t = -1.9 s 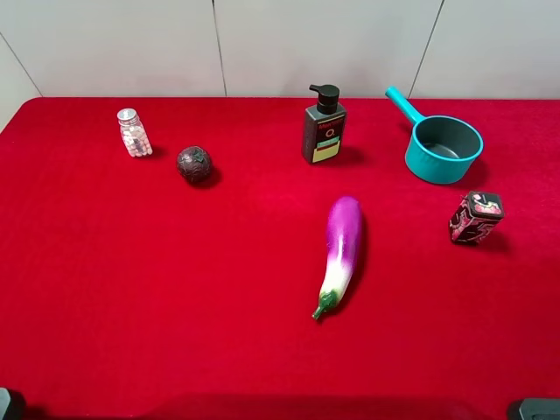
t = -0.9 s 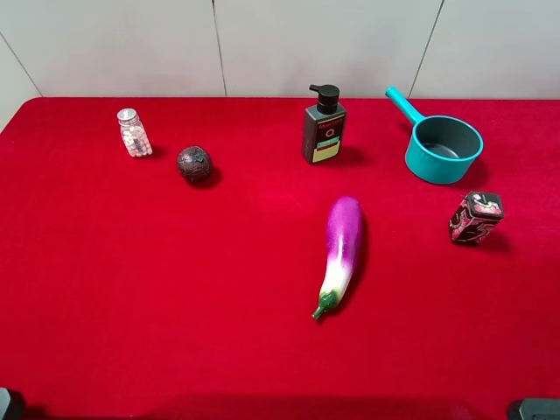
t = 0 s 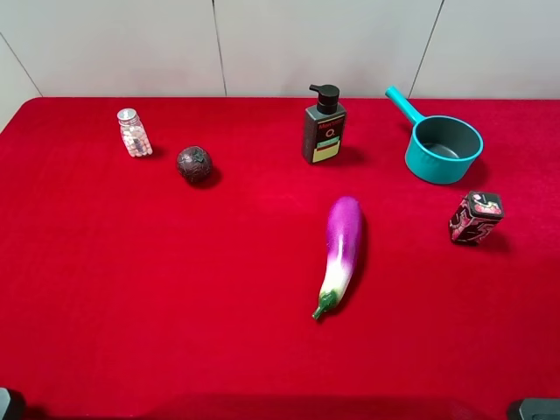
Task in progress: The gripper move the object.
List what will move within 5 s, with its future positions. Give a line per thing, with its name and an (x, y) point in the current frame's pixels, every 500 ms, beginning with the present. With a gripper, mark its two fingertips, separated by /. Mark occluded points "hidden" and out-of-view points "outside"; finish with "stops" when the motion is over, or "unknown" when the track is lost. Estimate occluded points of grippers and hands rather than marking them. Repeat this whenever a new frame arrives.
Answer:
black robot gripper: outside outside outside (4, 80)/(59, 72) (26, 78)/(103, 73) (60, 92)/(129, 88) (79, 114)/(141, 109) (96, 142)/(153, 137) (103, 148)/(156, 144) (113, 151)/(154, 148) (122, 148)/(146, 146)

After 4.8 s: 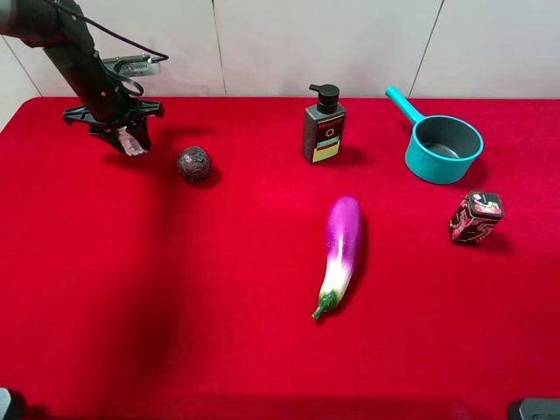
small clear bottle of pink candies: (130, 135) (126, 126) (141, 110) (170, 87) (199, 64) (243, 76) (274, 126) (282, 179) (285, 200) (286, 220) (286, 228)
black robot gripper: (123, 151)/(147, 149) (120, 143)/(145, 141) (135, 126)/(160, 126) (163, 104)/(190, 105) (190, 81)/(220, 84) (231, 92)/(262, 99) (260, 138)/(290, 152) (268, 187)/(297, 209) (271, 208)/(298, 229) (274, 228)/(298, 248) (273, 235)/(297, 255)

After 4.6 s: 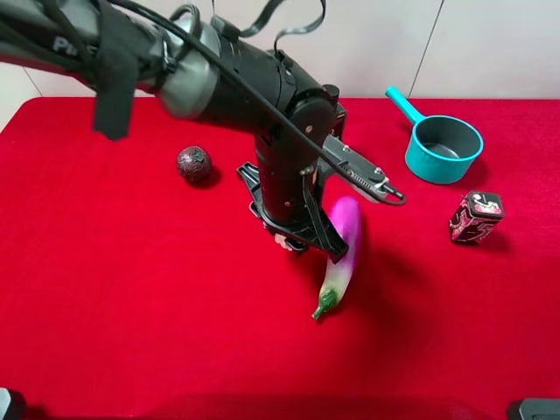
black robot gripper: (275, 234)/(298, 254) (273, 236)/(297, 256) (271, 237)/(295, 258) (266, 236)/(296, 259) (256, 221)/(294, 254) (250, 203)/(292, 240) (255, 162)/(304, 200) (244, 115)/(305, 158) (199, 67)/(277, 124) (153, 18)/(250, 90) (72, 85)/(139, 148)

